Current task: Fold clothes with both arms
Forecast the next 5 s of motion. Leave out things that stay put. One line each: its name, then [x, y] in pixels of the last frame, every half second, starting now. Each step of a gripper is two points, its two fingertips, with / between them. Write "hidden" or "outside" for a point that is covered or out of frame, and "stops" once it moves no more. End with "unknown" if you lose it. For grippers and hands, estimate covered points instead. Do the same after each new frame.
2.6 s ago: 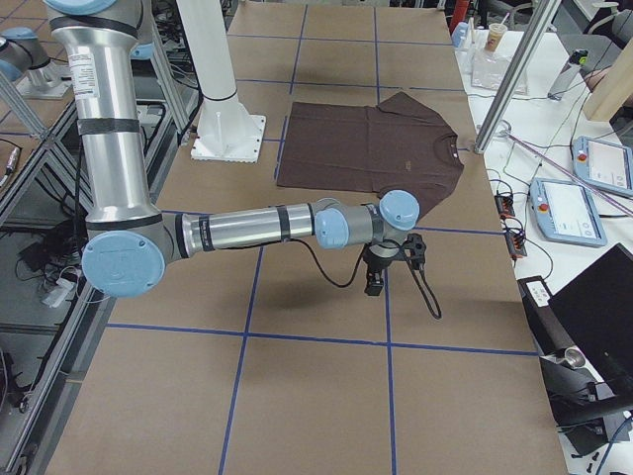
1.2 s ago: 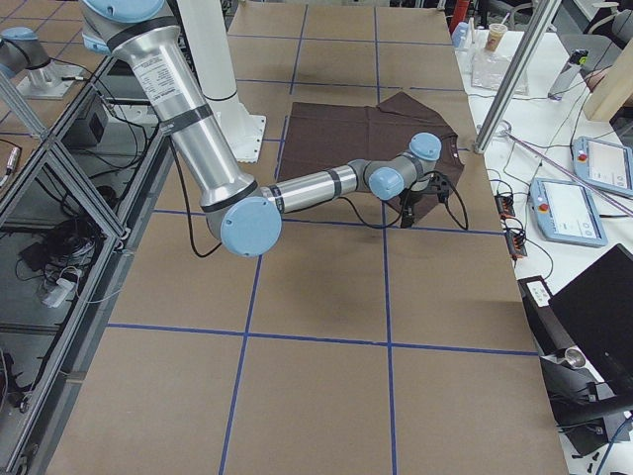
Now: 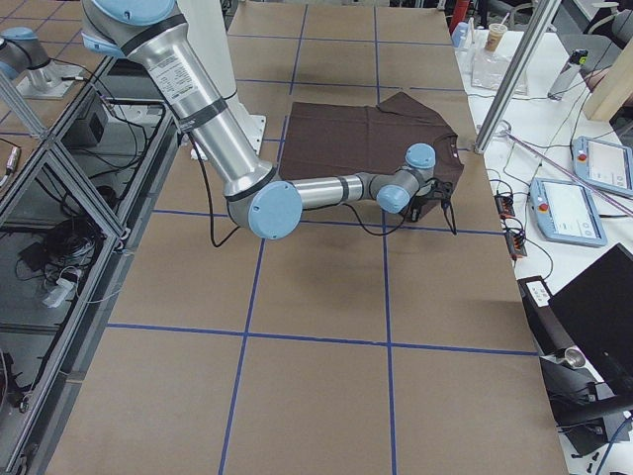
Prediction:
robot's left gripper: outside/[356, 4] outside/[356, 4] outside/[356, 4] outside/[356, 4] [367, 23]/[362, 26] [388, 62]/[386, 69] [400, 82]/[401, 90] [399, 90]/[400, 96] [398, 93]/[398, 98] [400, 97]/[400, 97] [406, 96]/[406, 96]
robot's right gripper: [416, 216]/[415, 222] [415, 202]/[415, 202] [417, 173]/[417, 173] [417, 157]/[416, 165] [398, 141]/[396, 162] [378, 144]/[376, 168] [369, 150]/[366, 174] [369, 155]/[366, 178] stops

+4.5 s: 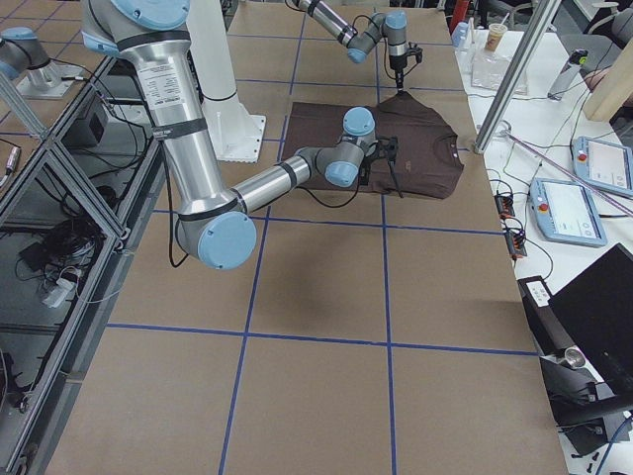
robot's left gripper: [400, 97]/[400, 97] [407, 97]/[407, 97] [401, 111]/[401, 111] [396, 118]/[397, 121] [382, 111]/[385, 115] [360, 96]/[362, 97] [356, 92]/[359, 93] stops
robot's right gripper: [369, 158]/[366, 182] [370, 160]/[367, 183] [370, 161]/[367, 184] [370, 162]/[367, 185] [361, 155]/[353, 177] [320, 150]/[310, 170] [291, 158]/[278, 174] [282, 174]/[270, 187] [280, 179]/[272, 188] [280, 181]/[272, 189] [278, 185]/[276, 187]

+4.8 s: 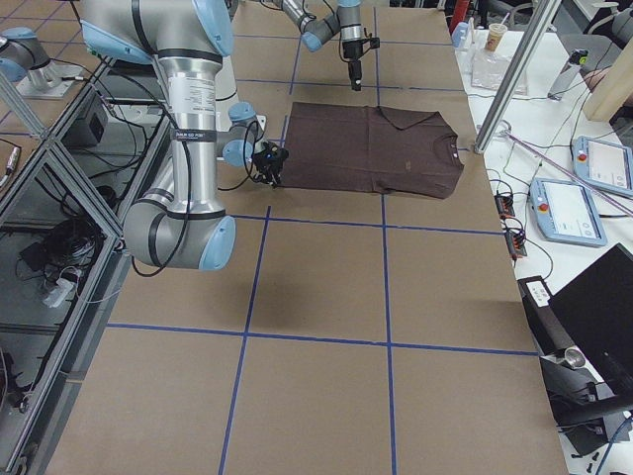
robot's left gripper: [355, 92]/[358, 93] [354, 93]/[357, 94] [324, 99]/[328, 103] [303, 102]/[308, 108] [300, 102]/[306, 109] [297, 102]/[302, 108] [295, 103]/[299, 109] [294, 103]/[298, 109] [295, 104]/[297, 108] [292, 103]/[292, 103] [285, 95]/[285, 95]
robot's right gripper: [280, 182]/[274, 188] [279, 182]/[279, 182] [282, 176]/[282, 177] [282, 176]/[282, 176] [282, 176]/[282, 176] [282, 176]/[282, 176] [282, 177]/[282, 177] [282, 177]/[282, 177] [281, 178]/[281, 178] [282, 176]/[282, 177] [281, 168]/[281, 168]

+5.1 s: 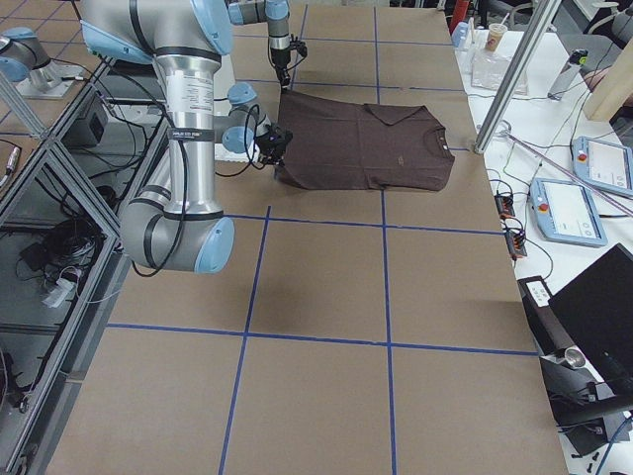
dark brown T-shirt: [361, 144] [373, 145] [385, 145] [394, 146] [399, 147] [402, 147] [402, 147] [402, 147] [402, 147] [402, 147] [392, 150]
robot's left gripper: [285, 95]/[285, 95] [316, 93]/[316, 94] [364, 96]/[364, 96] [404, 86]/[404, 87] [418, 90]/[418, 91] [420, 94]/[421, 96] [418, 94]/[421, 96] [411, 99]/[413, 101] [408, 99]/[410, 101] stops
robot's right gripper: [282, 166]/[282, 166] [321, 155]/[320, 155] [367, 162]/[366, 162] [409, 178]/[409, 178] [424, 183]/[424, 183] [426, 182]/[426, 182] [428, 176]/[426, 178] [393, 165]/[386, 176] [363, 169]/[355, 181] [371, 173]/[364, 185] [373, 179]/[371, 183]

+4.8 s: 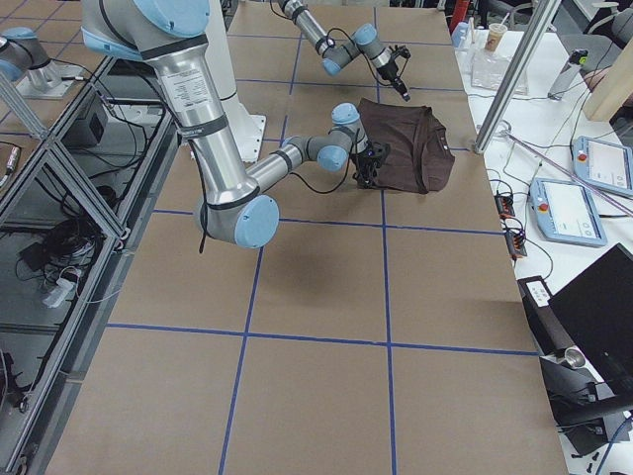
dark brown T-shirt: [402, 147] [375, 155] [348, 162] [327, 167] [324, 167] [323, 167] [323, 167] [324, 167] [324, 166] [342, 157] [365, 146]
robot's left gripper: [406, 99]/[408, 102] [406, 99]/[408, 102] [403, 101]/[406, 103] [393, 103]/[395, 104] [365, 99]/[368, 99] [340, 104]/[344, 107] [329, 109]/[333, 113] [328, 115]/[331, 119] [332, 117]/[333, 118] [357, 105]/[357, 105] [406, 107]/[406, 107]
robot's right gripper: [375, 175]/[369, 185] [364, 177]/[364, 178] [309, 165]/[309, 166] [261, 155]/[260, 157] [283, 149]/[271, 166] [309, 147]/[296, 167] [314, 148]/[301, 169] stops

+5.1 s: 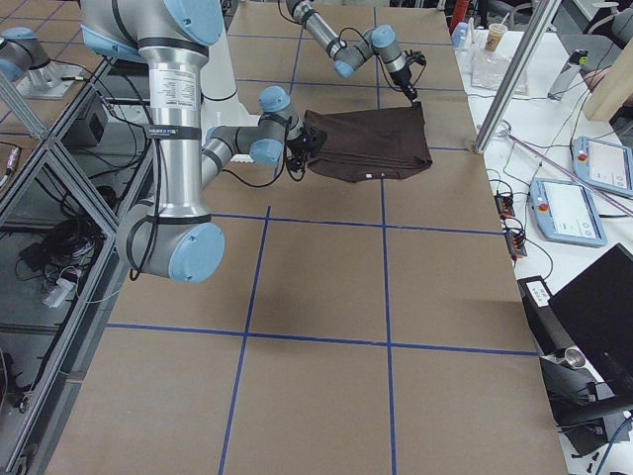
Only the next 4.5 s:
robot's left gripper: [414, 107]/[414, 107] [416, 101]/[420, 103] [389, 83]/[392, 85] [386, 82]/[390, 84] [386, 83]/[389, 85] stops
robot's right gripper: [317, 151]/[304, 171] [323, 147]/[311, 167] [325, 131]/[317, 149] [315, 131]/[318, 143] [313, 133]/[317, 140] [312, 135]/[316, 141] [310, 140]/[312, 144] [311, 145]/[311, 145] [312, 141]/[312, 141] [305, 155]/[305, 155]

